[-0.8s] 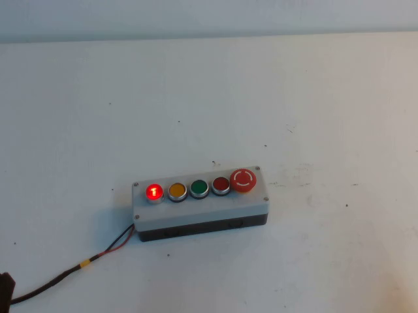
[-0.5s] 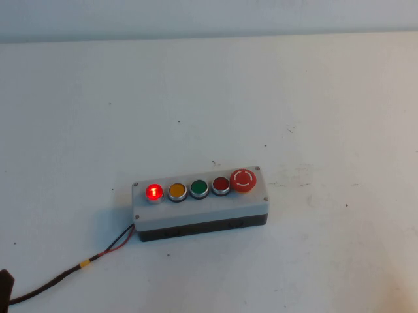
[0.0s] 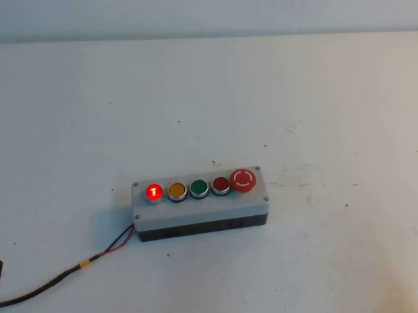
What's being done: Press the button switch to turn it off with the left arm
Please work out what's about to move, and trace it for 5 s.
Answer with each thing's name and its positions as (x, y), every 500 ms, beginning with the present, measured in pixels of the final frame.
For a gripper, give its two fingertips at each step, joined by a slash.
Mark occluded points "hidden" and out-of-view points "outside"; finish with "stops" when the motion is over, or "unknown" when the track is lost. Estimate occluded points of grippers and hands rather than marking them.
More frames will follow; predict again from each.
robot's left gripper: outside (2, 254)/(2, 254) (98, 206)/(98, 206) (155, 182)/(155, 182) (158, 186)/(158, 186) (153, 184)/(153, 184) (154, 188)/(154, 188) (149, 174)/(149, 174) (90, 175)/(90, 175) (37, 225)/(37, 225) outside

